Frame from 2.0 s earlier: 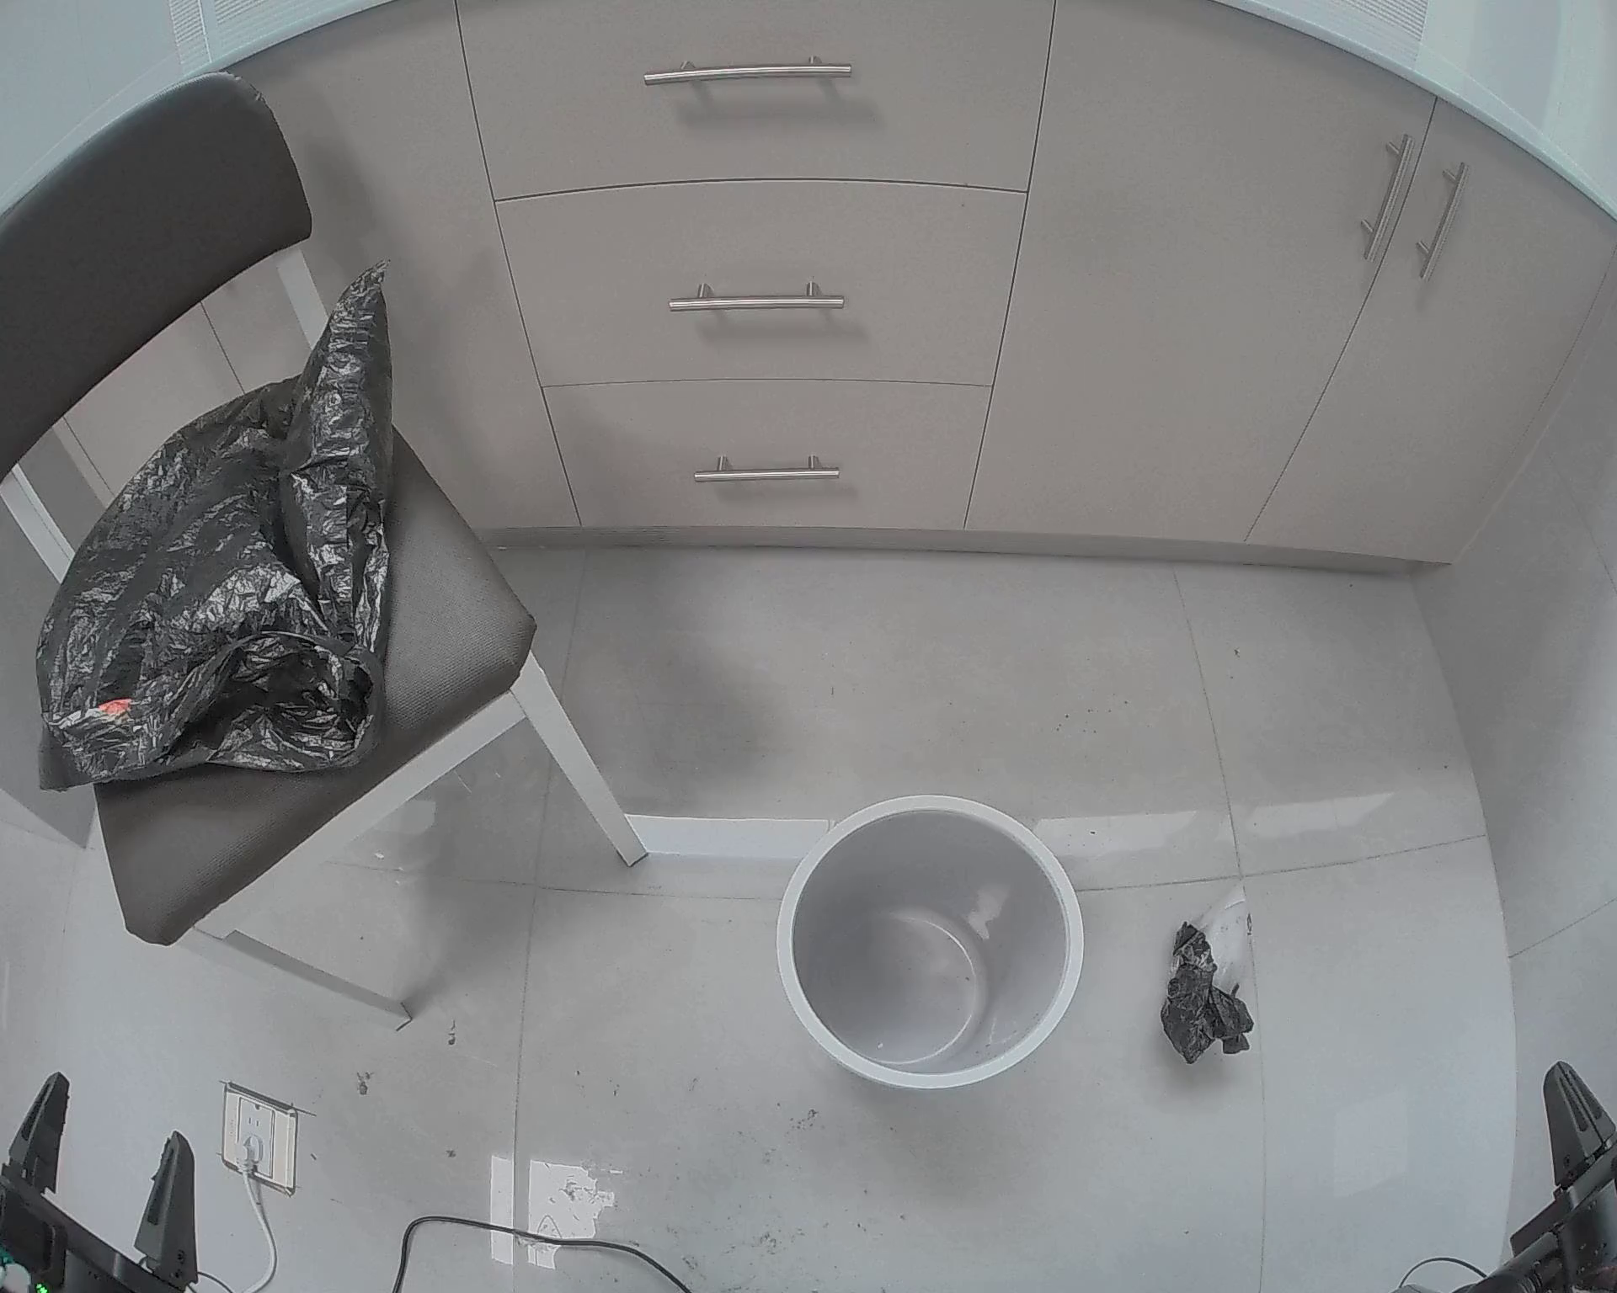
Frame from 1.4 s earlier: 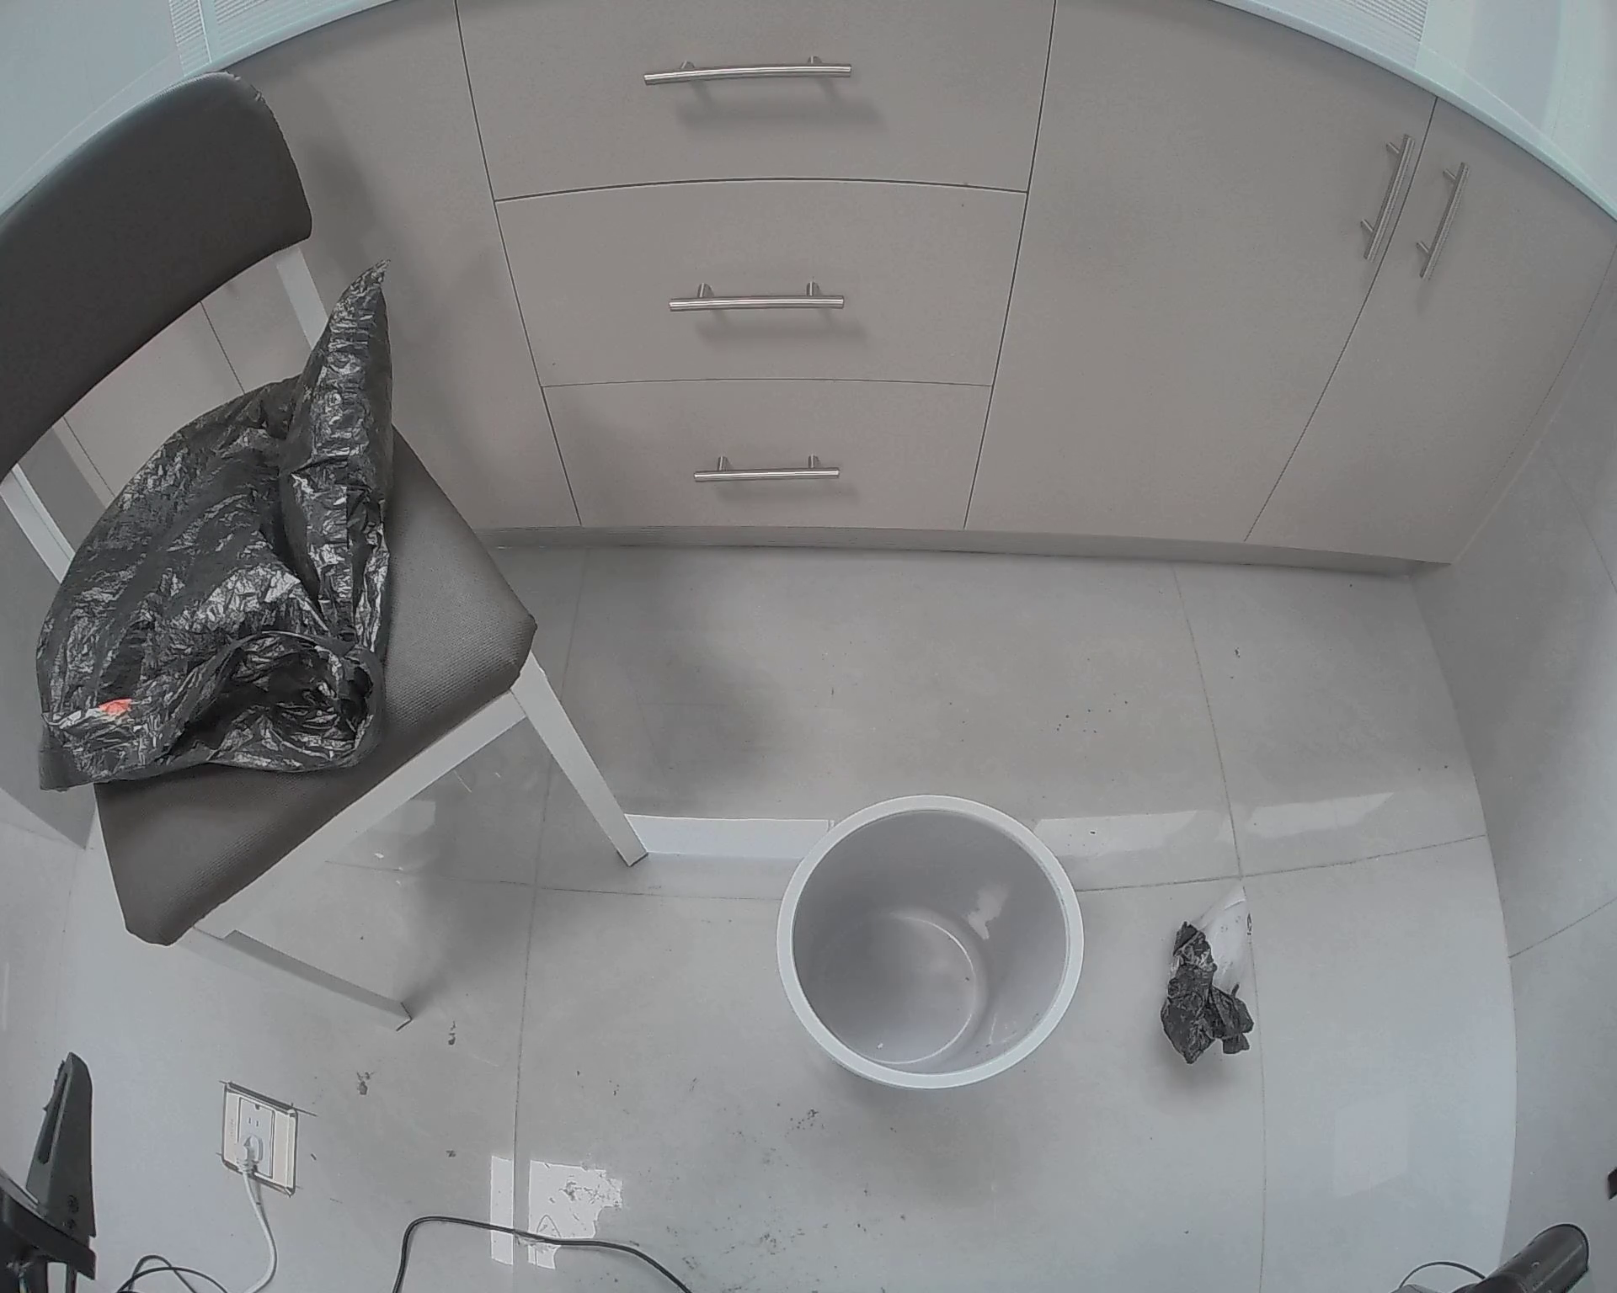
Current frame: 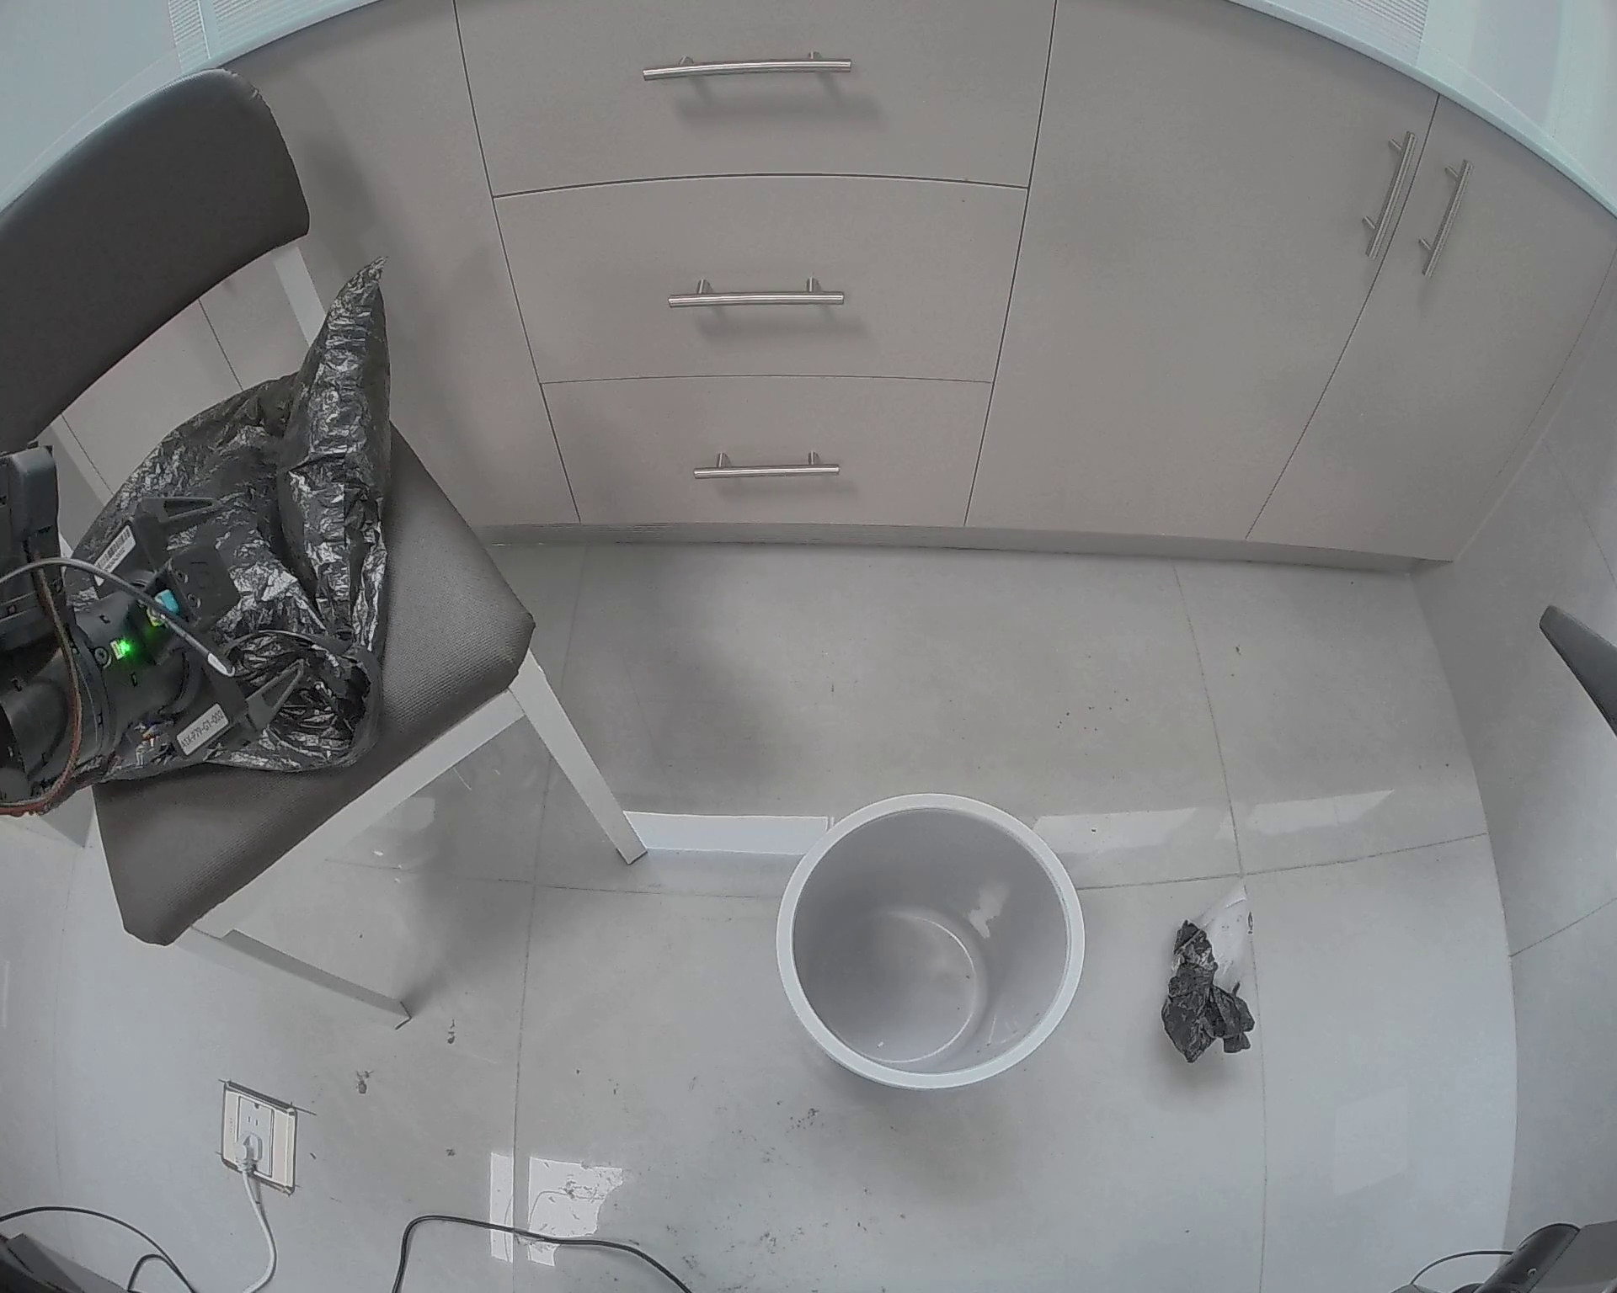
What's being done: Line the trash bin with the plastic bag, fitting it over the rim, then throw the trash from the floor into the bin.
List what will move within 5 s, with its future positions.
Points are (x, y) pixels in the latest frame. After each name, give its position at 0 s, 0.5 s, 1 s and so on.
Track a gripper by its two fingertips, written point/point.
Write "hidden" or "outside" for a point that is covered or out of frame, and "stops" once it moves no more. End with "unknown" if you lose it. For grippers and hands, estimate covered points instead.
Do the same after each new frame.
black plastic bag: (232, 576) (232, 576) (240, 575) (253, 572) (263, 571) (297, 576) (478, 594) (679, 605) (745, 646) (790, 659) (794, 666)
robot's left gripper: (217, 520)/(294, 668) (232, 556)/(304, 699) (260, 589)/(333, 724) (305, 640)/(327, 673) (365, 576)/(371, 578) (339, 541)/(343, 535) (630, 476)/(635, 467) (822, 434)/(828, 424) (864, 440)/(871, 429) (944, 504)/(953, 494) (934, 486)/(943, 475)
robot's right gripper: (1554, 608)/(1554, 610) (1559, 606)/(1560, 608) (1554, 612)/(1554, 614) (1550, 616)/(1551, 618) (1550, 619)/(1550, 621) (1531, 644)/(1531, 646) (1396, 742)/(1399, 742) (1135, 931)/(1179, 903) (913, 897)/(1061, 824) (897, 759)/(1049, 712) (891, 844)/(1038, 793)

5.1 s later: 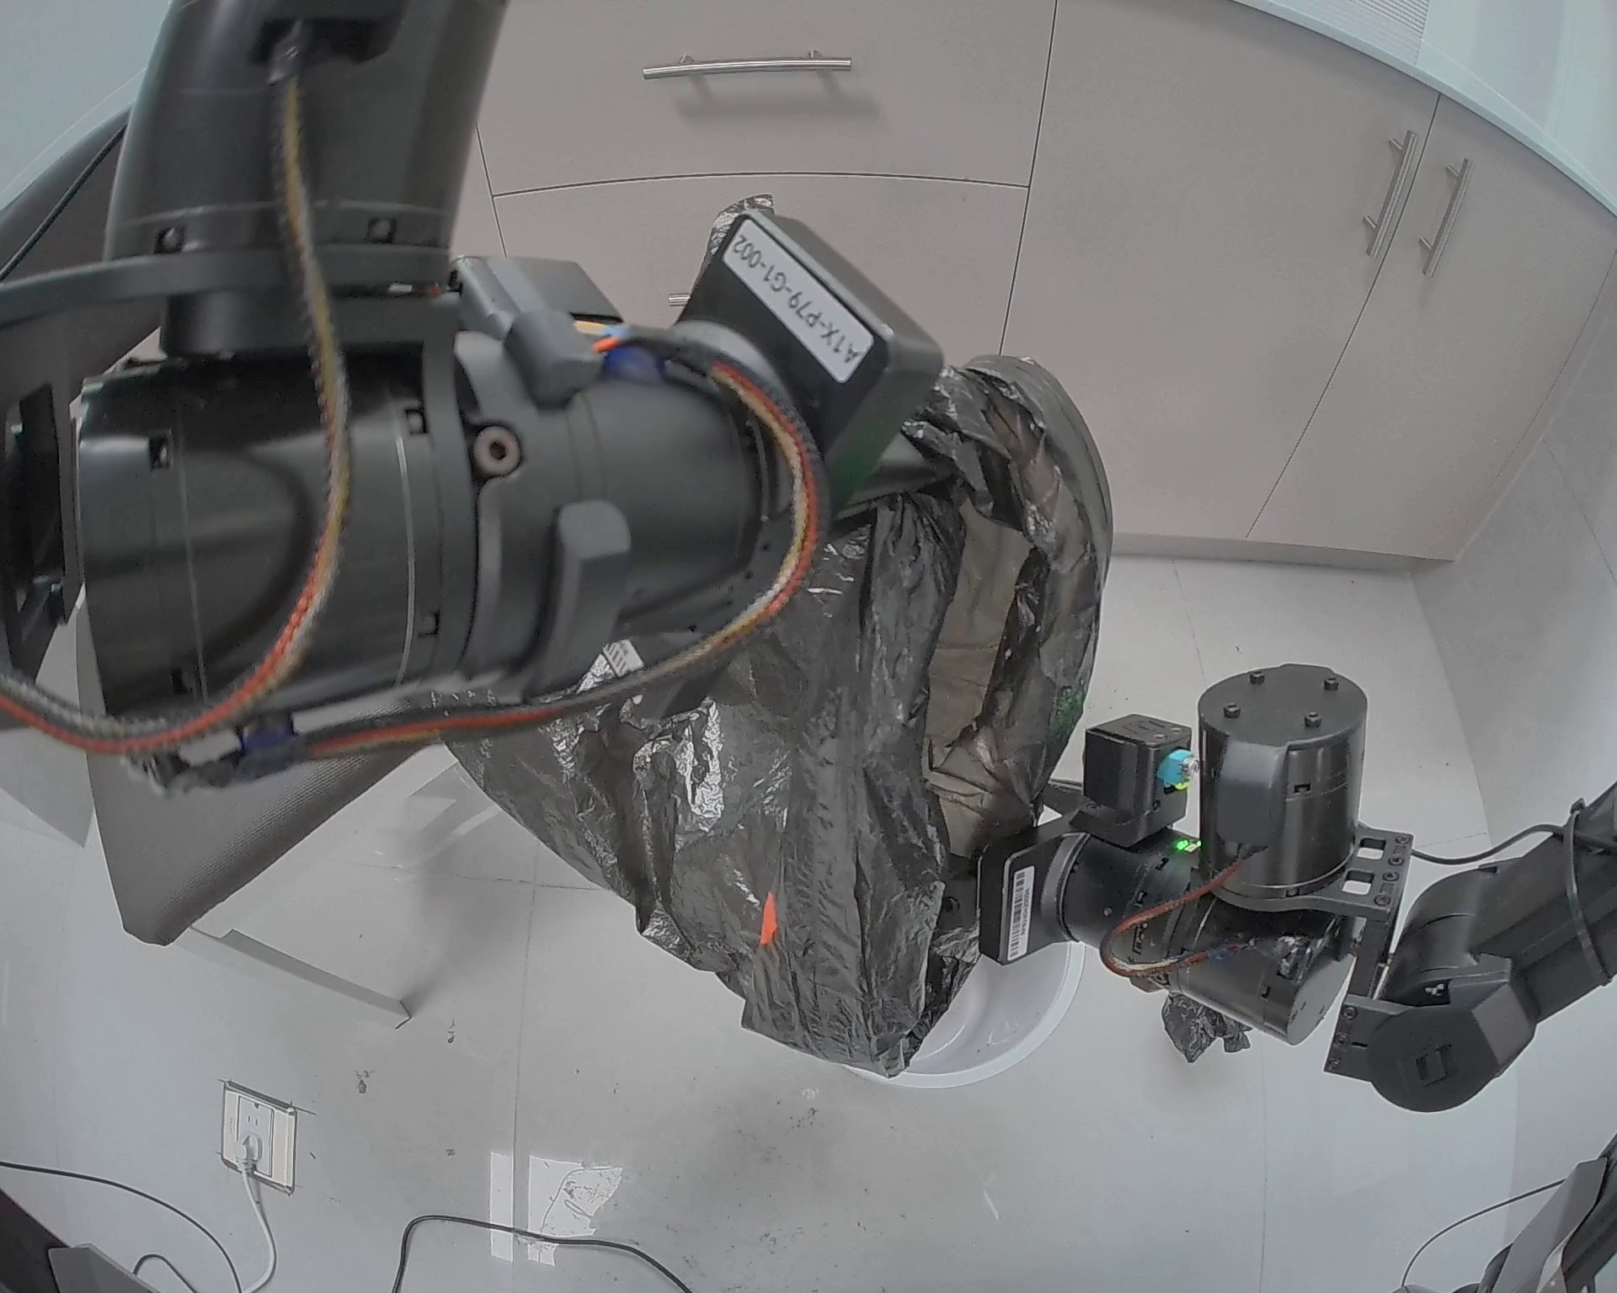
black plastic bag: (793, 667) (786, 657) (914, 669) (1069, 706) (1087, 766) (1070, 830) (1052, 894) (1003, 899) (977, 908) (963, 923) (950, 939)
robot's left gripper: (932, 482)/(941, 471) (929, 483)/(937, 472) (928, 502)/(938, 492) (924, 515)/(934, 505) (927, 546)/(937, 538) (921, 641)/(931, 633) (912, 784)/(922, 780) (887, 852)/(896, 851) (865, 885)/(873, 884) (847, 915)/(854, 914) (826, 934)/(833, 934)
robot's right gripper: (883, 830)/(1030, 782) (910, 832)/(1007, 802) (1085, 750)/(1092, 749) (1269, 741)/(1274, 739) (1288, 778)/(1293, 776) (1258, 864)/(1263, 861) (1200, 939)/(1206, 937) (1120, 930)/(1125, 928) (1095, 929)/(1100, 928) (1091, 995)/(1096, 994) (1113, 1002)/(1118, 1001)

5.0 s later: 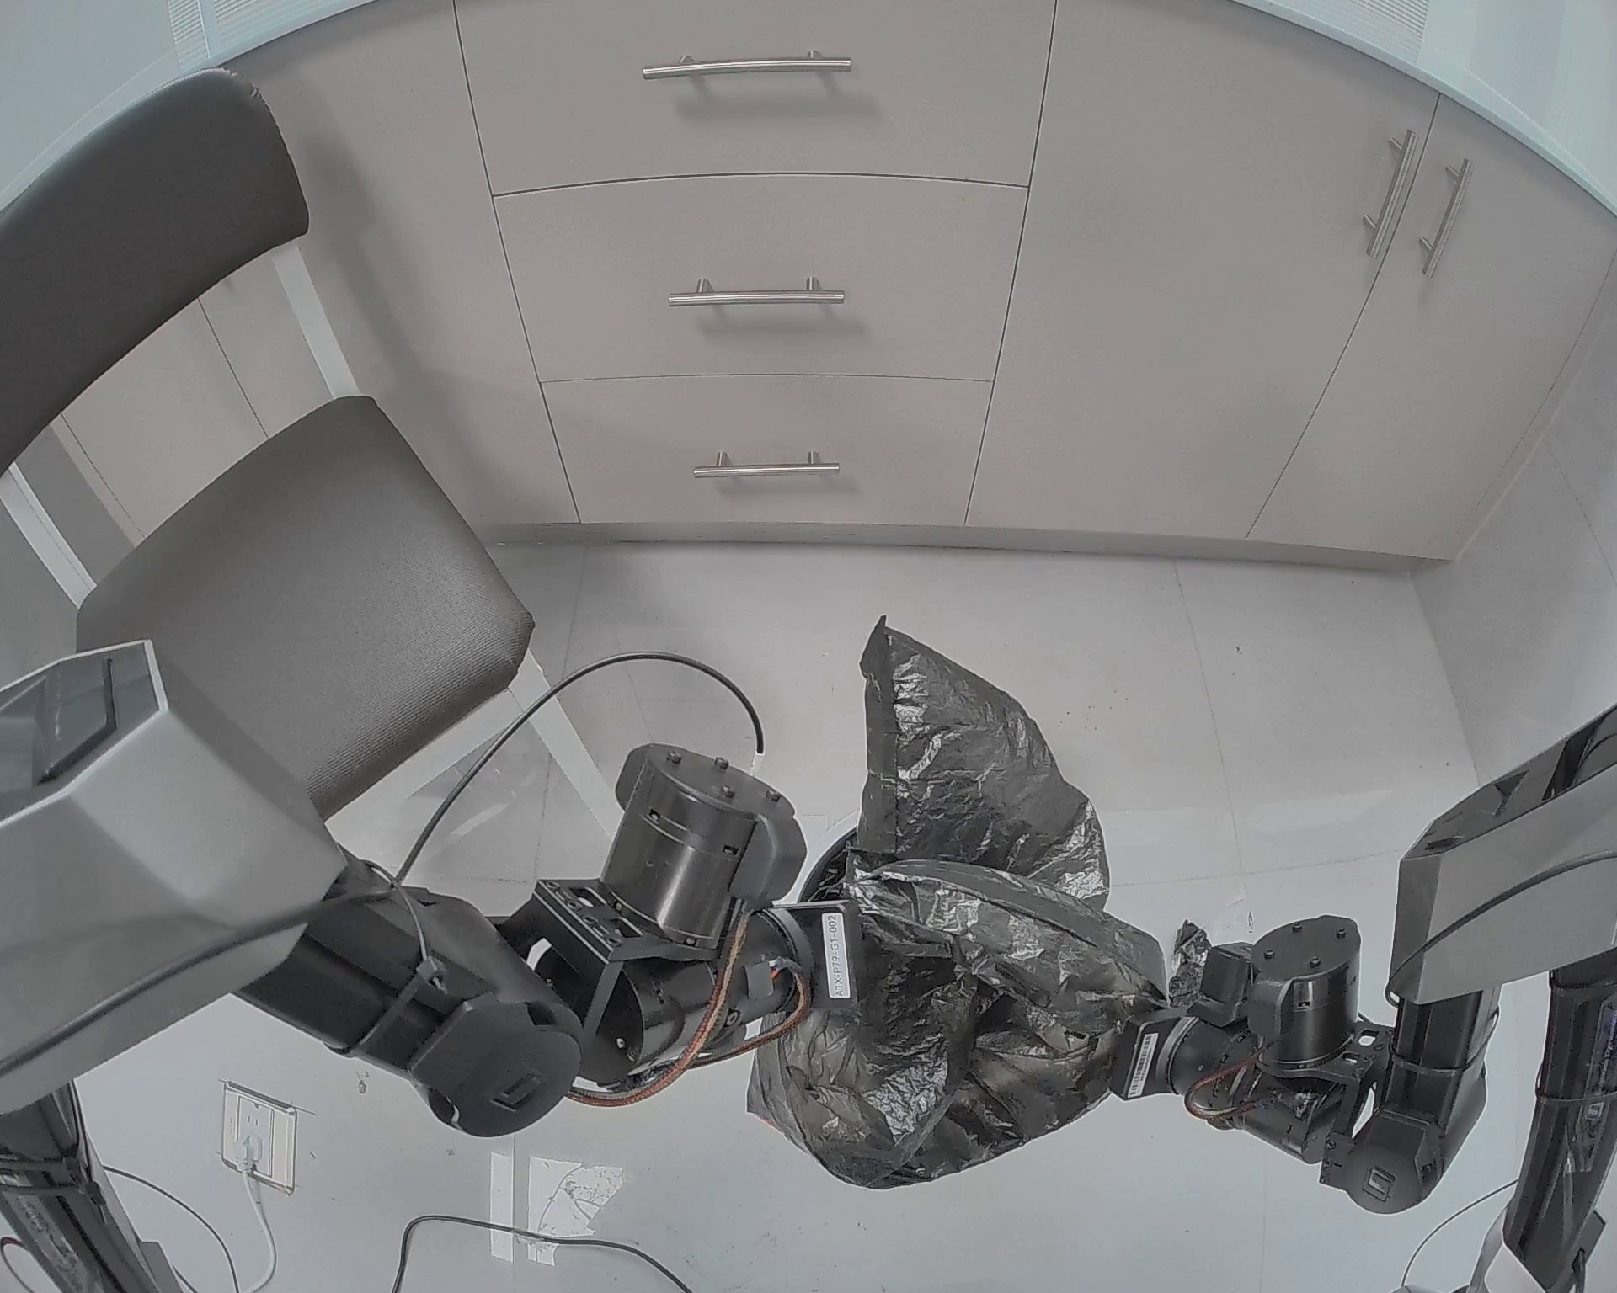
black plastic bag: (950, 939) (950, 945) (939, 938) (936, 933) (935, 929) (934, 923) (932, 922) (931, 928) (929, 940) (923, 955) (916, 969)
robot's left gripper: (826, 934)/(833, 934) (802, 928)/(808, 928) (803, 928)/(809, 927) (803, 924)/(810, 923) (803, 921)/(810, 920) (803, 912)/(810, 912) stops
robot's right gripper: (1113, 1002)/(1118, 1001) (1133, 973)/(1137, 972) (1091, 984)/(1169, 976) (1064, 975)/(1169, 943) (977, 687)/(1101, 689) (873, 639)/(999, 632) (873, 650)/(991, 643) (864, 683)/(979, 674) (934, 714)/(939, 713) (929, 774)/(934, 776) (941, 832)/(945, 834)

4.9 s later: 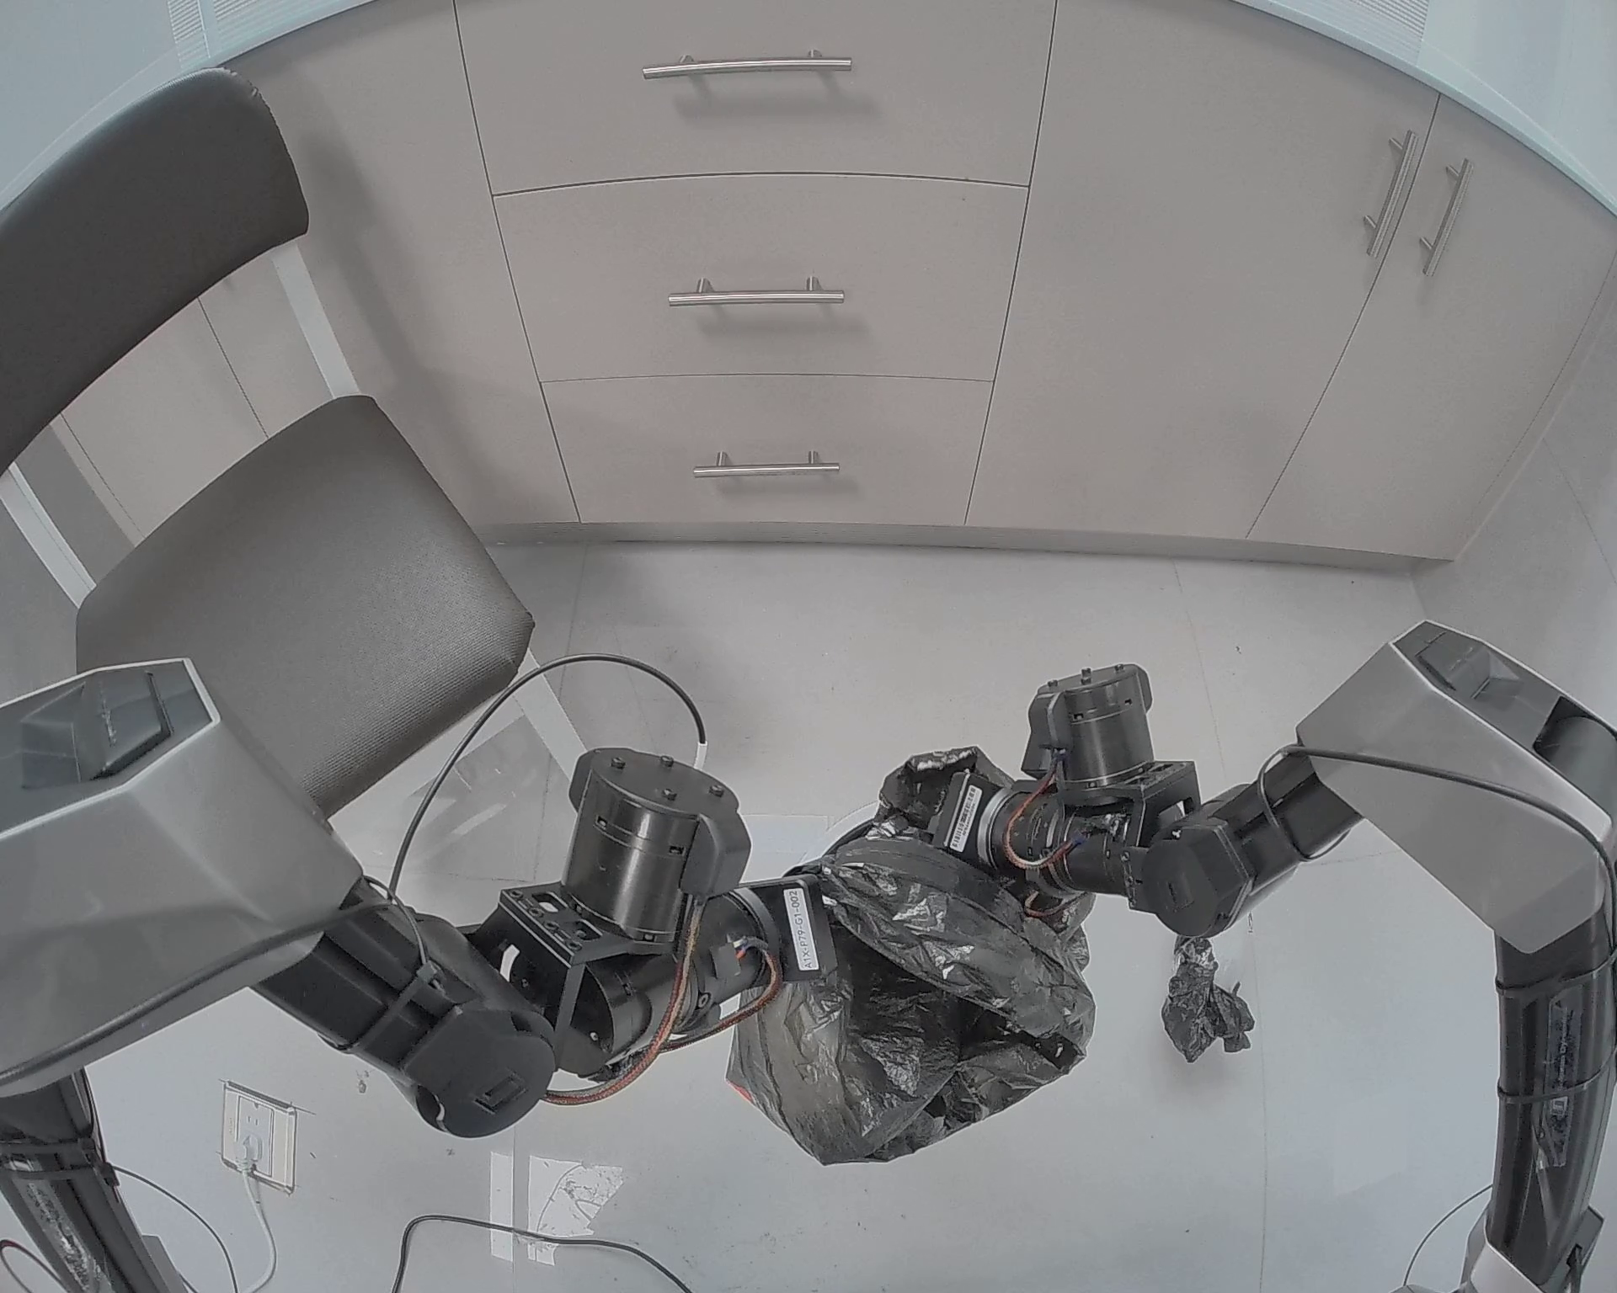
robot's right gripper: (935, 820)/(939, 822) (945, 877)/(950, 879) (914, 869)/(919, 870) (895, 884)/(899, 885) (856, 833)/(951, 865) (890, 778)/(987, 835) (915, 784)/(1005, 836) (899, 834)/(989, 873) (903, 813)/(997, 854) (1037, 930)/(1153, 917) (1001, 1054)/(1127, 997)

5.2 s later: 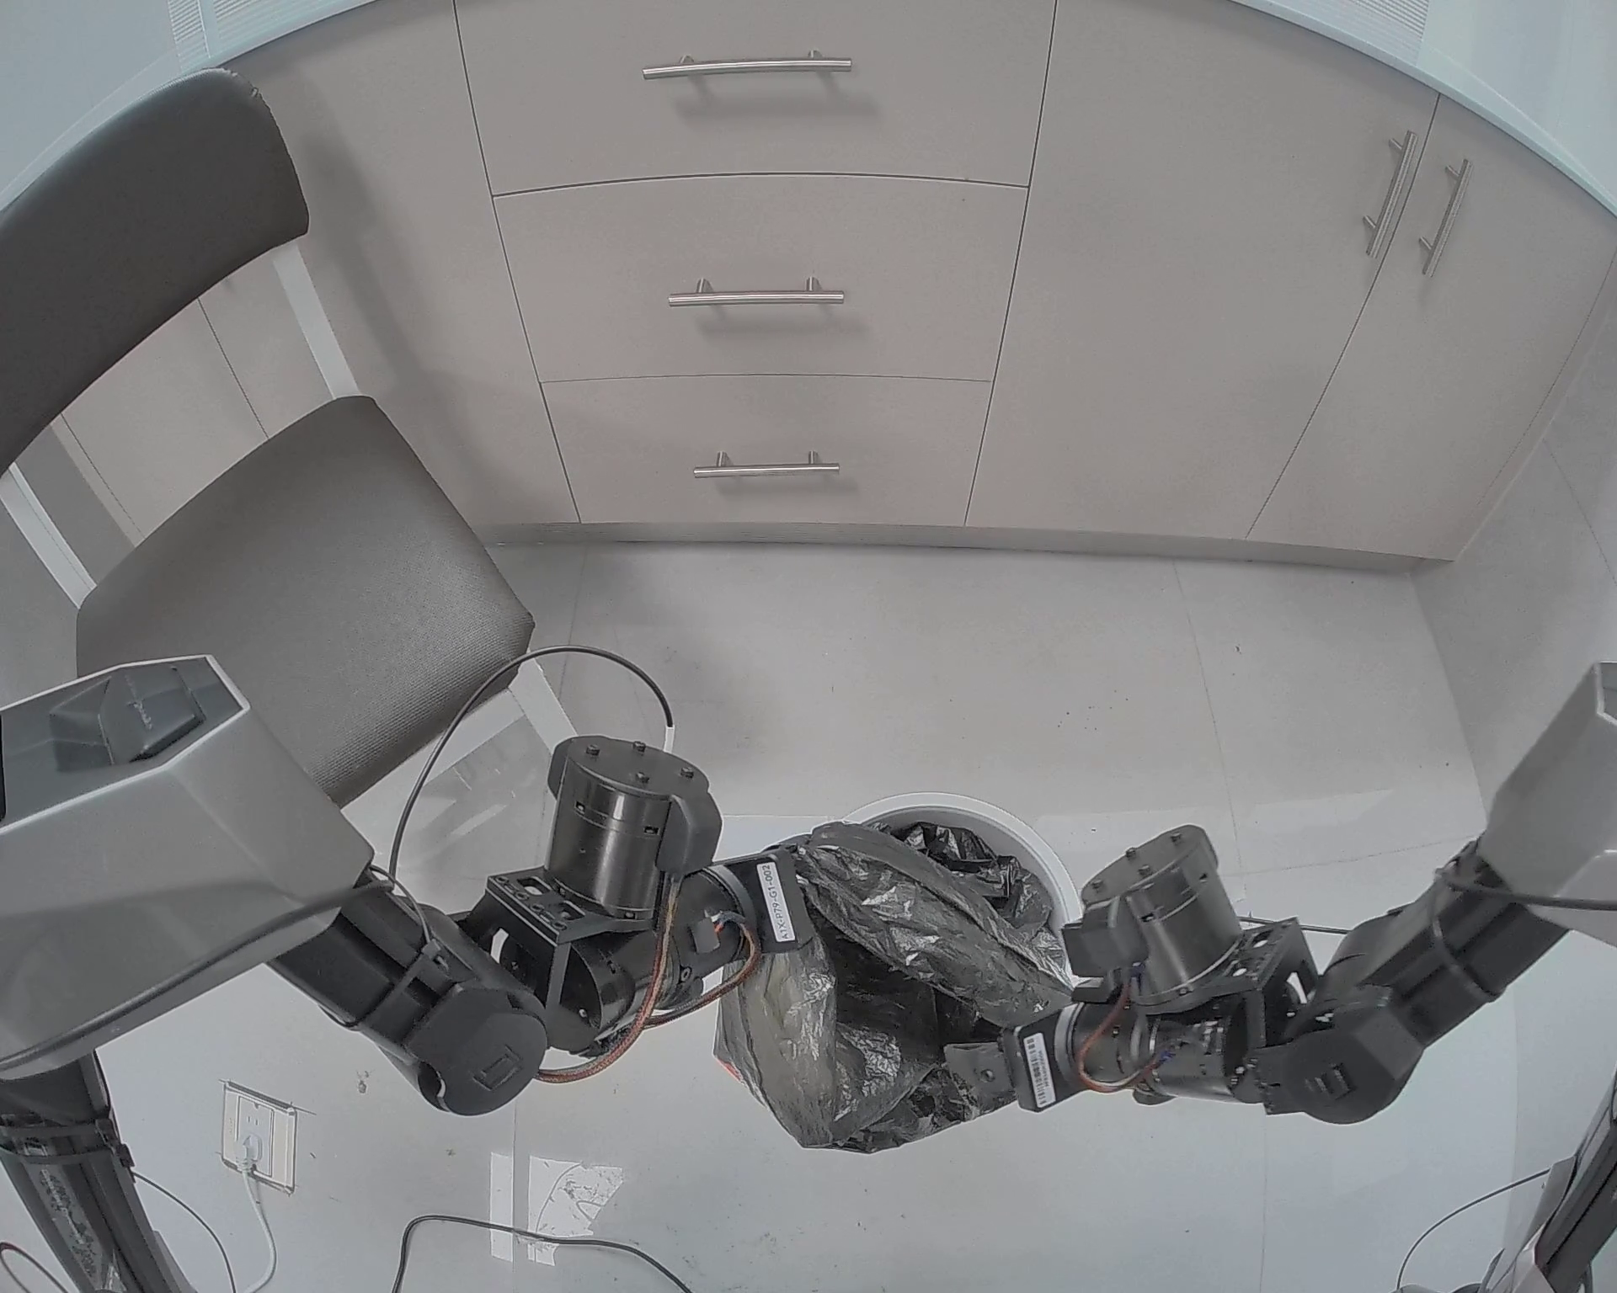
black plastic bag: (900, 977) (900, 977) (905, 974) (915, 970) (927, 966) (936, 952) (937, 933) (935, 921) stops
robot's left gripper: (776, 880)/(782, 879) (776, 877)/(782, 875) (775, 894)/(781, 893) (789, 892)/(795, 892) (807, 895)/(813, 894) (817, 855)/(823, 854) (809, 853)/(815, 853) (799, 829)/(804, 829) (785, 817)/(790, 816) (775, 809)/(780, 808) (774, 809)/(779, 808)
robot's right gripper: (955, 1044)/(1080, 991) (933, 962)/(1057, 926) (959, 868)/(1084, 847) (995, 817)/(1118, 809) (1016, 806)/(1137, 804) (1035, 796)/(1152, 798) (1042, 773)/(1156, 779) (1030, 767)/(1143, 773) (1025, 754)/(1136, 759) stops

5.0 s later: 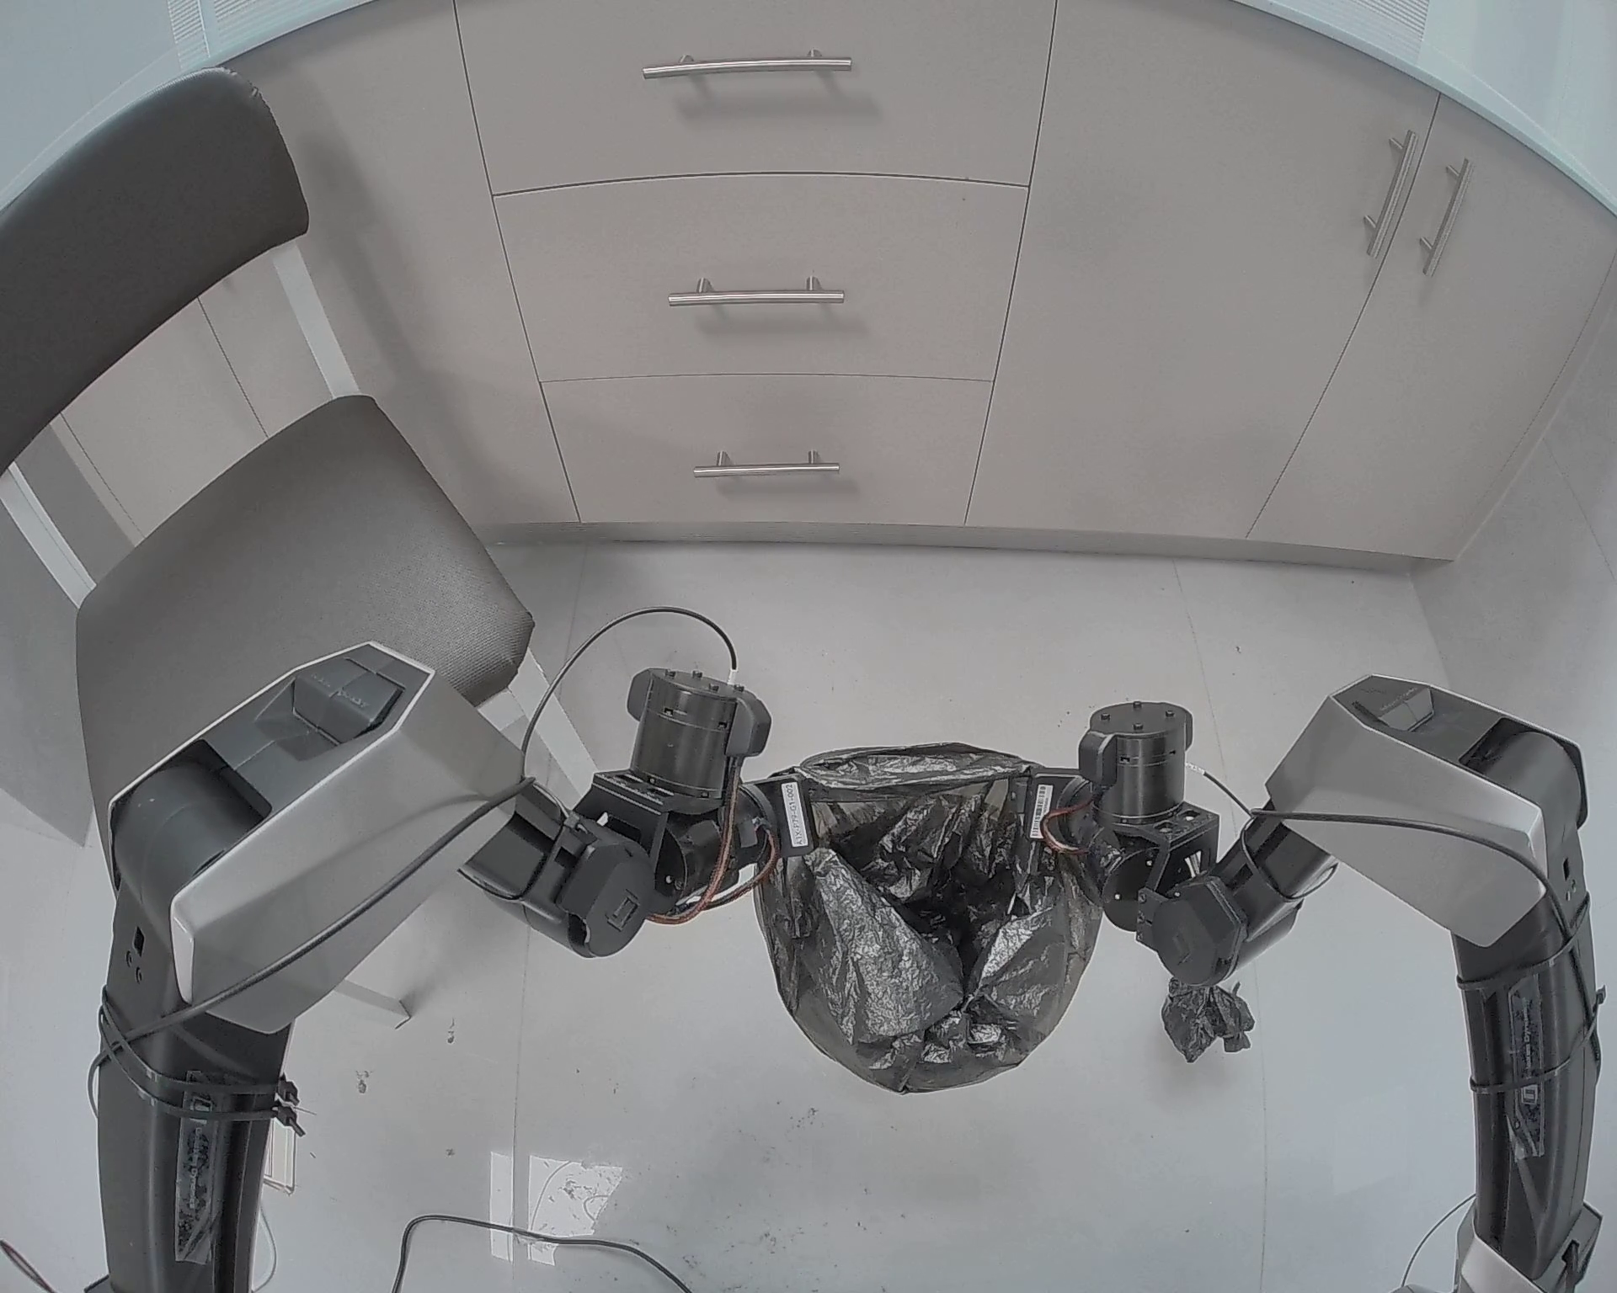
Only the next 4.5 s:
robot's left gripper: (774, 809)/(779, 808) (722, 818)/(833, 801) stops
robot's right gripper: (1022, 757)/(1133, 761) (1020, 759)/(1131, 763) (994, 780)/(1107, 780) (969, 777)/(1082, 769) (944, 741)/(1054, 733) (946, 750)/(1051, 743) (961, 739)/(1068, 734) (989, 780)/(1100, 776) (1017, 781)/(1123, 784) (1000, 778)/(1105, 781)

